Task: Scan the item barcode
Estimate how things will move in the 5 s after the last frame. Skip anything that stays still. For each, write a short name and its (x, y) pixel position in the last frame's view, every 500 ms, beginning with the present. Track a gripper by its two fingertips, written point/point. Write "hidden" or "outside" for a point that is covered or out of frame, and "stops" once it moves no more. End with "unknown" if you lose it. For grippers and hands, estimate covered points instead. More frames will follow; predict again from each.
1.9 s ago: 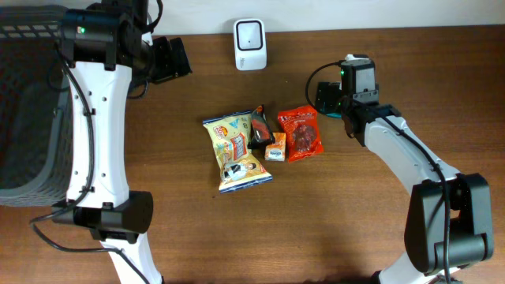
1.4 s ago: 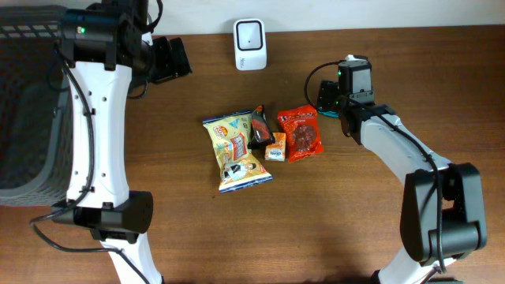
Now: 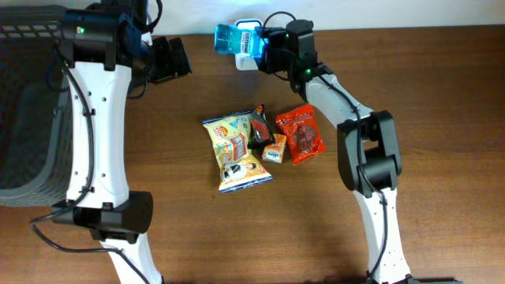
blue mouthwash bottle: (241, 41) (301, 23) (500, 109) hidden hidden hidden hidden hidden hidden hidden hidden
red candy bag: (301, 134) (301, 134) (301, 134) (301, 134) (301, 134) (301, 134) (301, 135) (283, 72) (250, 17) (252, 21) (436, 85)
robot's right gripper: (257, 32)/(256, 52) (318, 8)/(324, 27) outside outside outside (391, 53)/(419, 70) (296, 133)/(315, 130) (296, 107)/(296, 107) (252, 25)/(252, 25) (256, 30)/(256, 30) (448, 82)/(448, 82)

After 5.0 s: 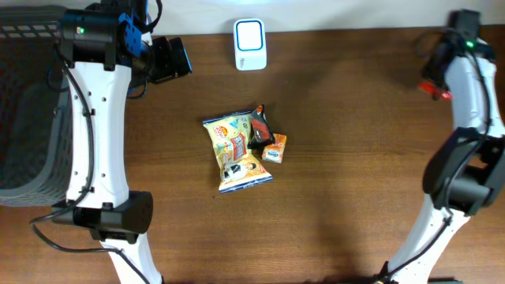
red candy bag: (436, 85) (493, 120) stops
small orange tissue pack: (274, 148) (274, 148) (274, 148) (274, 148) (283, 150) (300, 151) (305, 150) stops
robot's left gripper: (139, 83)/(183, 68) (139, 83)/(183, 68) (139, 83)/(183, 68) (139, 83)/(183, 68) (139, 83)/(183, 68) (139, 83)/(183, 68) (139, 83)/(183, 68) (139, 83)/(183, 68) (139, 83)/(183, 68) (139, 83)/(183, 68) (168, 85)/(211, 78)
robot's right gripper: (448, 82)/(448, 82) (467, 106)/(493, 130) (292, 115)/(318, 115) (270, 145)/(293, 143) (282, 151)/(296, 150) (309, 141)/(328, 140) (291, 155)/(303, 152) (295, 138)/(295, 138) (341, 148)/(355, 155) (309, 150)/(335, 149) (291, 137)/(330, 130)

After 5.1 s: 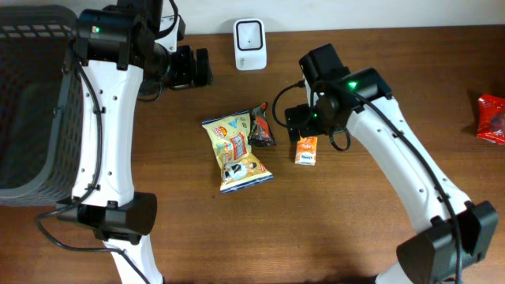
small orange tissue pack: (306, 150) (305, 151) (300, 152) (284, 153) (271, 145) (312, 137) (295, 122) (279, 106) (266, 94) hidden hidden
robot's right gripper: (293, 130)/(331, 122) (308, 143)/(319, 145) (304, 154)/(304, 154) (286, 159)/(286, 159) (268, 137)/(268, 137) (316, 136)/(317, 136) (351, 126)/(352, 126) (314, 88)/(314, 88) (273, 96)/(273, 96) (297, 34)/(297, 34) (258, 30)/(258, 30)

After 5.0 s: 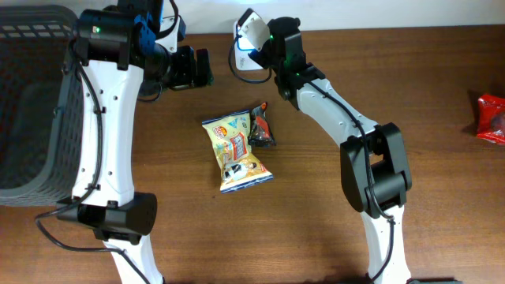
small orange tissue pack: hidden hidden hidden hidden hidden (254, 32) (250, 35) (259, 31) (339, 58) (461, 110) (462, 110)
robot's right gripper: (258, 30)/(258, 30) (256, 41)/(256, 41) (264, 43)/(264, 43) (266, 37)/(266, 37) (253, 41)/(254, 41) (264, 34)/(264, 34) (255, 38)/(255, 38) (272, 26)/(272, 26) (357, 6)/(358, 6) (475, 103)/outside (379, 44)/(420, 46)

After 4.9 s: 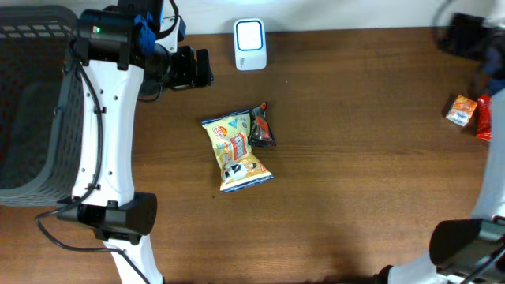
robot's left gripper: (168, 86)/(211, 78) (168, 86)/(211, 78) (157, 96)/(195, 89) (180, 108)/(199, 106) (186, 140)/(207, 138) (176, 125)/(215, 124) (150, 124)/(189, 119) stops
robot's right gripper: (439, 29)/(484, 37) (329, 88)/(368, 78) (339, 88)/(380, 76) (339, 88)/(380, 76) (339, 88)/(380, 76) (339, 88)/(380, 76) (339, 88)/(380, 76) (270, 100)/(298, 85) (246, 121)/(267, 119) (243, 120)/(263, 119) (255, 125)/(269, 123)

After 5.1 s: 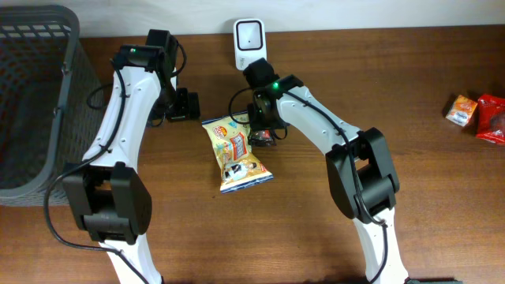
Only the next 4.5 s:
small orange tissue pack: (462, 110) (462, 110) (462, 110) (462, 110) (462, 110) (462, 110) (462, 110) (462, 110) (451, 106) (451, 106)
black and red snack packet: (261, 126) (267, 132) (272, 131) (269, 127) (266, 123) hidden hidden (476, 92) (476, 114) hidden
robot's right gripper: (257, 125)/(271, 123) (256, 135)/(287, 131) (259, 133)/(291, 131) (267, 127)/(273, 125) (269, 116)/(269, 116) (251, 19)/(252, 19) (272, 28)/(272, 28) (491, 83)/(491, 83) (485, 73)/outside (254, 106)/(287, 111)

